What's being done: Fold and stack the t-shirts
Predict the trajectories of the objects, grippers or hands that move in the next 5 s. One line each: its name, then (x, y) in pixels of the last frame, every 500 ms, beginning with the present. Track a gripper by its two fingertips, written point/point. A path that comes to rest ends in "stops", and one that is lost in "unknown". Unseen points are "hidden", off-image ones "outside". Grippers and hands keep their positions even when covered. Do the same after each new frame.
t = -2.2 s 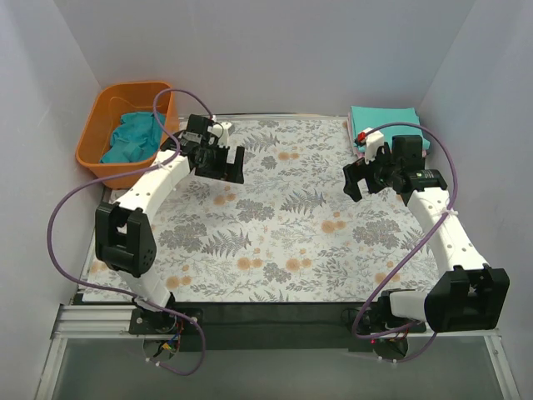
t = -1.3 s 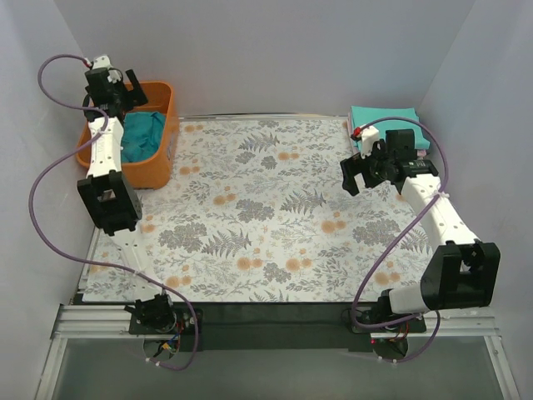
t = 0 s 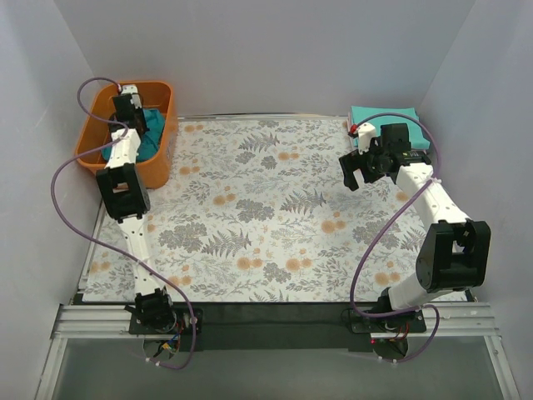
teal t-shirt: (134, 139) (142, 85) (207, 89) (306, 196) (306, 218) (306, 218) (301, 216) stops
robot's left gripper: (145, 124)/(145, 124) (107, 22)/(107, 22) (237, 57)/(237, 57) (256, 152)/(262, 139) (256, 168)/(270, 160) (296, 208)/(311, 214) (284, 190)/(284, 190) (266, 184)/(266, 184) (227, 193)/(227, 193) (220, 188)/(228, 182) (251, 193)/(266, 195)
robot's right gripper: (346, 181)/(369, 169) (345, 179)/(368, 167) (349, 176)/(374, 164) (361, 184)/(385, 173) (362, 199)/(373, 194) (356, 220)/(365, 216) (346, 218)/(354, 212) (332, 226)/(339, 220) (344, 219)/(344, 219) (352, 214)/(352, 214) (352, 212)/(352, 212)

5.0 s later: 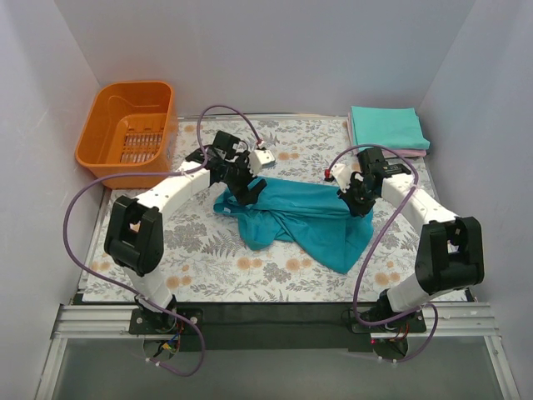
teal t-shirt: (299, 218) (300, 218) (301, 213) (301, 208) (301, 208) (301, 208) (301, 208) (300, 206) (294, 150) (282, 134) (268, 130)
robot's left gripper: (249, 196)/(264, 201) (254, 198)/(255, 198) (216, 138)/(216, 138) (215, 196)/(221, 187) (232, 205)/(244, 204) (236, 215)/(249, 216) (243, 214)/(246, 214) (241, 183)/(241, 183) (224, 84)/(224, 84) (208, 16)/(208, 16) (214, 164)/(214, 164)
robot's right gripper: (352, 213)/(352, 213) (354, 214)/(354, 214) (363, 191)/(363, 191) (366, 195)/(366, 195) (365, 206)/(367, 203) (363, 212)/(367, 206) (368, 217)/(368, 217) (374, 197)/(374, 197) (378, 104)/(378, 104) (395, 37)/(395, 37) (353, 154)/(353, 154)

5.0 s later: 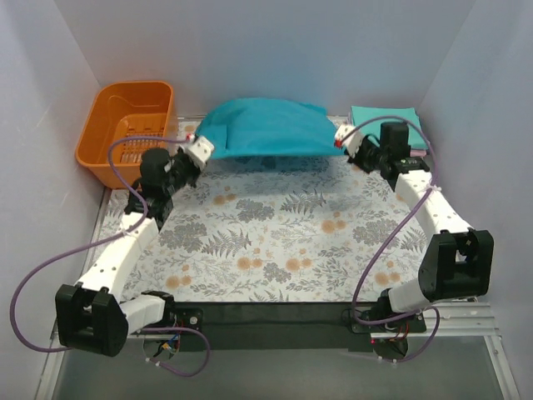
teal t-shirt: (268, 130) (267, 186) (266, 197) (266, 201) (267, 211) (267, 217) (267, 217) (267, 216) (265, 214) (261, 212) (258, 209)
robot's left gripper: (214, 165)/(214, 165) (212, 237)/(218, 239) (212, 217)/(215, 216) (191, 251)/(193, 252) (199, 217)/(206, 218) (218, 151)/(226, 148) (221, 138)/(231, 134) (229, 145)/(238, 140) (223, 144)/(223, 144) (208, 141)/(218, 137) (203, 137)/(220, 130)
robot's right gripper: (353, 155)/(353, 155) (347, 232)/(349, 212) (338, 215)/(340, 210) (345, 234)/(348, 228) (349, 218)/(352, 211) (349, 161)/(354, 156) (342, 163)/(349, 158) (342, 166)/(344, 165) (346, 164)/(346, 164) (341, 157)/(346, 153) (333, 160)/(348, 141)

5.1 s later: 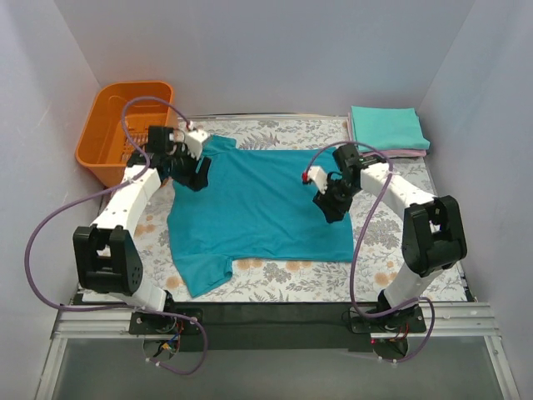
teal t-shirt: (257, 209) (260, 211) (262, 213) (263, 213) (263, 213) (263, 213) (263, 213) (264, 211) (265, 212) (264, 217) (264, 222)
robot's left gripper: (200, 185)/(214, 182) (190, 262)/(202, 262) (196, 228)/(210, 228) (209, 149)/(223, 143) (210, 145)/(223, 137) (209, 146)/(223, 138) (209, 151)/(221, 145) (215, 142)/(215, 142) (208, 139)/(208, 139) (206, 162)/(206, 162) (208, 193)/(208, 193)
robot's right gripper: (328, 220)/(332, 211) (343, 256)/(346, 246) (339, 218)/(344, 204) (337, 139)/(343, 134) (336, 154)/(343, 148) (338, 151)/(339, 150) (339, 151)/(339, 151) (339, 148)/(339, 148) (346, 138)/(346, 138) (348, 154)/(348, 154) (346, 185)/(346, 185)

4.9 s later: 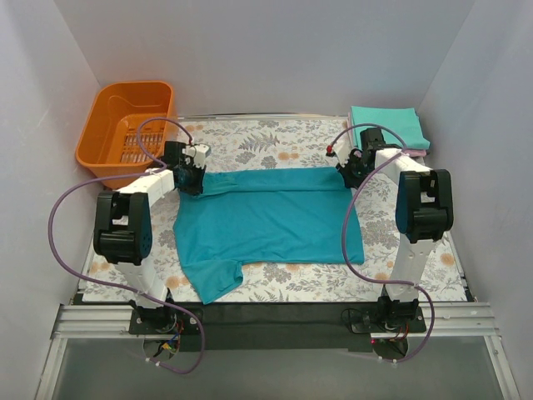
robot's left gripper: (208, 193)/(208, 193) (202, 173)/(211, 169) (205, 186)/(212, 182) (212, 184)/(212, 184) (212, 219)/(219, 219) (223, 192)/(233, 189) (242, 197)/(242, 197) (249, 204)/(249, 204) (250, 212)/(254, 212) (200, 175)/(209, 172) (198, 183)/(201, 183)
robot's right gripper: (346, 185)/(346, 185) (344, 181)/(349, 174) (343, 174)/(347, 169) (344, 174)/(347, 169) (343, 174)/(348, 169) (342, 175)/(346, 170) (342, 174)/(346, 170) (342, 174)/(345, 171) (340, 174)/(343, 171) (332, 174)/(334, 171) (326, 179)/(328, 177)

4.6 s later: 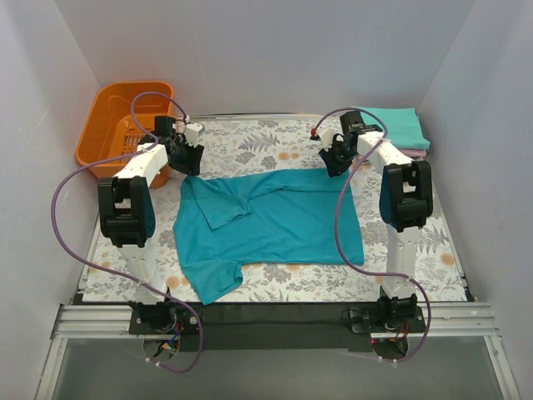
teal t-shirt: (264, 223) (264, 217) (265, 211) (265, 208) (265, 208) (265, 208) (265, 207) (265, 203) (266, 198) (267, 193) (267, 192)
robot's left gripper: (196, 174)/(205, 171) (198, 183)/(198, 183) (196, 165)/(198, 164) (195, 160)/(205, 156) (195, 237)/(204, 237) (190, 256)/(198, 258) (195, 258)/(197, 259) (194, 263)/(194, 263) (194, 223)/(194, 223) (195, 200)/(195, 200) (197, 188)/(197, 188)
robot's right gripper: (329, 175)/(331, 173) (327, 180)/(330, 178) (329, 170)/(333, 166) (328, 168)/(335, 160) (344, 236)/(348, 227) (350, 250)/(353, 241) (349, 242)/(349, 242) (354, 244)/(354, 244) (357, 224)/(357, 224) (350, 201)/(350, 201) (350, 196)/(350, 196)

